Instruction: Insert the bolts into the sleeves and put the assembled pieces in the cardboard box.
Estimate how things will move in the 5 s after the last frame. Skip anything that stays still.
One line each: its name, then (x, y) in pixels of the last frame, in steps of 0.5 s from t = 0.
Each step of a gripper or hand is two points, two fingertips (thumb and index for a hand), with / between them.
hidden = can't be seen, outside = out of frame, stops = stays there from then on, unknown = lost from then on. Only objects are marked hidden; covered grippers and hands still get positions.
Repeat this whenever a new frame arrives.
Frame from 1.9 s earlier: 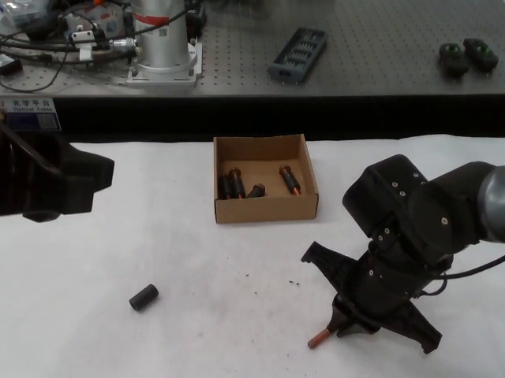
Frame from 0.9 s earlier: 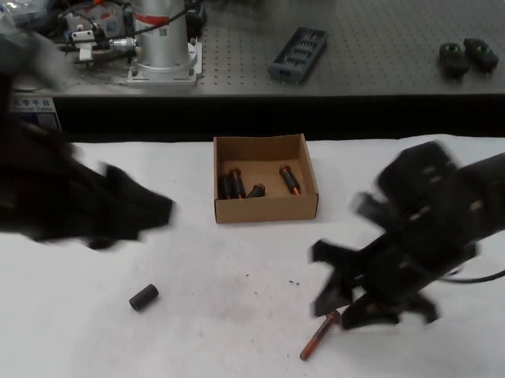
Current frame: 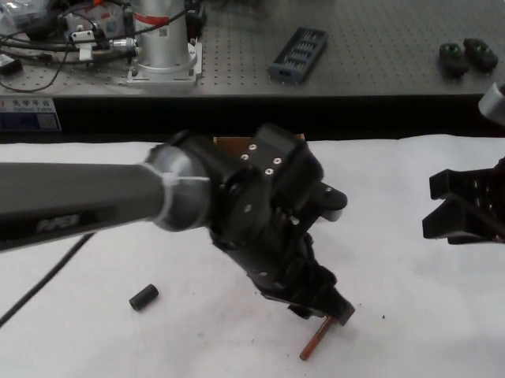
copper-colored bolt: (320, 336) (320, 336) (320, 336) (314, 333) (307, 330) (212, 195) (120, 178) hidden hidden hidden hidden
black sleeve: (144, 297) (144, 297) (144, 297) (144, 297) (144, 297) (144, 297) (150, 299) (168, 306) (185, 312) (202, 319) (219, 325)
left gripper: (314, 272)/(300, 314) (325, 310)/(306, 337) (317, 327)/(328, 351) (309, 330)/(324, 346) (302, 330)/(311, 339) (207, 193)/(215, 199) (116, 178)/(123, 183) outside outside outside outside
right gripper: (424, 228)/(450, 239) (441, 218)/(447, 232) (482, 182)/(482, 201) (492, 174)/(492, 193) (492, 173)/(493, 193) (386, 200)/(389, 216) (284, 204)/(288, 217) (287, 220)/(291, 233) (290, 237)/(294, 249) (292, 254)/(298, 265) (295, 271)/(301, 281)

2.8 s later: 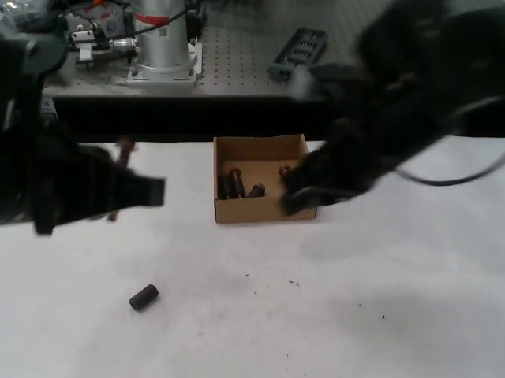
black sleeve: (144, 297) (161, 303) (178, 310) (195, 316) (212, 323) (229, 329) (246, 336) (263, 342) (281, 349) (298, 355) (315, 361)
right gripper: (283, 197)/(286, 211) (286, 214)/(290, 227) (289, 231)/(293, 243) (291, 247)/(296, 259) (294, 264)/(300, 275) (297, 281)/(303, 291) (299, 298)/(306, 307) (302, 315)/(310, 323) (305, 332)/(313, 339) (307, 349)/(316, 355) (310, 365)/(320, 371)

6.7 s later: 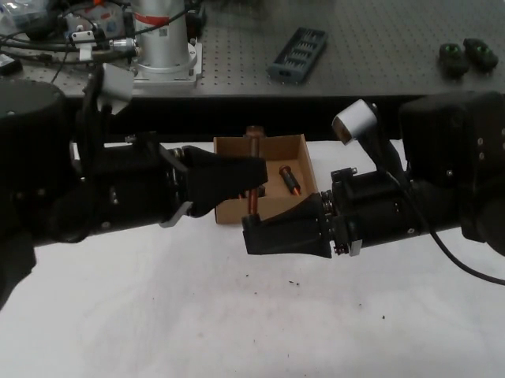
copper-colored bolt: (253, 171) (255, 171) (236, 140) (228, 141) (238, 149) (243, 155) (248, 156) (247, 155) (245, 150) (247, 150) (244, 140)
black sleeve: (252, 232) (273, 222) (259, 210) (252, 202) (252, 211) (253, 217) (254, 219) (254, 215) (255, 211) (254, 206) (252, 193)
left gripper: (263, 166)/(266, 175) (263, 167)/(266, 176) (244, 137)/(248, 145) (236, 137)/(240, 145) (245, 144)/(248, 151) (250, 149)/(254, 157) (255, 150)/(258, 159) (254, 149)/(257, 158) (252, 144)/(255, 153) (254, 143)/(257, 151) (251, 134)/(254, 143)
right gripper: (246, 235)/(249, 246) (267, 225)/(268, 235) (252, 212)/(252, 221) (246, 203)/(250, 211) (246, 212)/(258, 217) (247, 219)/(261, 223) (248, 221)/(261, 225) (248, 218)/(261, 222) (248, 213)/(260, 216) (247, 208)/(258, 212) (245, 195)/(255, 200)

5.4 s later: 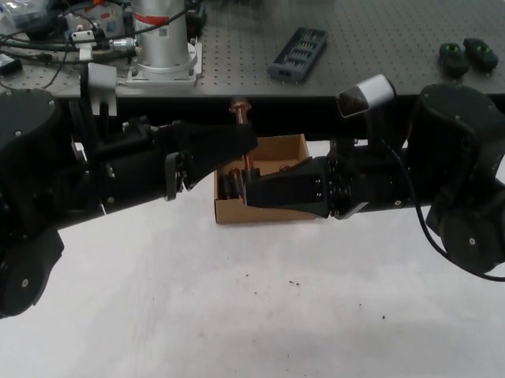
copper-colored bolt: (245, 139) (249, 155) (252, 170) (256, 187) (254, 174) (245, 141) (267, 153) (271, 187) stops
black sleeve: (252, 187) (255, 195) (257, 200) (258, 195) (254, 164) (245, 135) (268, 149) (272, 187) stops
left gripper: (252, 134)/(256, 143) (256, 150)/(258, 159) (259, 166)/(262, 174) (262, 178)/(268, 183) (199, 102)/(208, 94) (156, 215)/(154, 228) (166, 228)/(163, 242) (162, 227)/(159, 241) (164, 239)/(165, 252) (163, 253)/(167, 266) (153, 269)/(157, 284)
right gripper: (245, 189)/(255, 195) (248, 196)/(258, 202) (250, 201)/(260, 207) (252, 196)/(260, 202) (248, 165)/(256, 171) (238, 131)/(243, 138) (259, 145)/(272, 152) (253, 169)/(280, 182) (282, 214)/(294, 227) (311, 248)/(310, 263) (336, 243)/(334, 258)

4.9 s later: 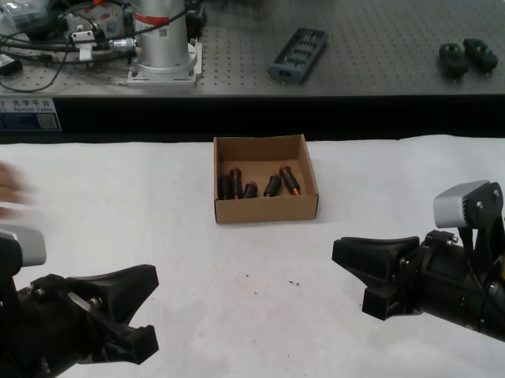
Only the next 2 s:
copper-colored bolt: (271, 187) (271, 187) (251, 209) (230, 231) (209, 253)
black sleeve: (272, 187) (272, 187) (251, 204) (230, 221) (208, 238)
cardboard box: (265, 180) (265, 180) (231, 169) (198, 159) (164, 148)
bolt with black sleeve: (290, 180) (290, 180) (270, 200) (249, 220) (229, 239)
bolt with black sleeve: (249, 195) (249, 195) (226, 209) (203, 223) (179, 237)
bolt with black sleeve: (236, 185) (236, 185) (203, 216) (170, 246) (137, 277)
bolt with black sleeve: (225, 191) (225, 191) (188, 224) (150, 258) (113, 291)
human hand: (13, 213)/(28, 200) (220, 195)/(238, 183) (191, 181)/(202, 169) (162, 167)/(167, 154) (133, 153)/(132, 140)

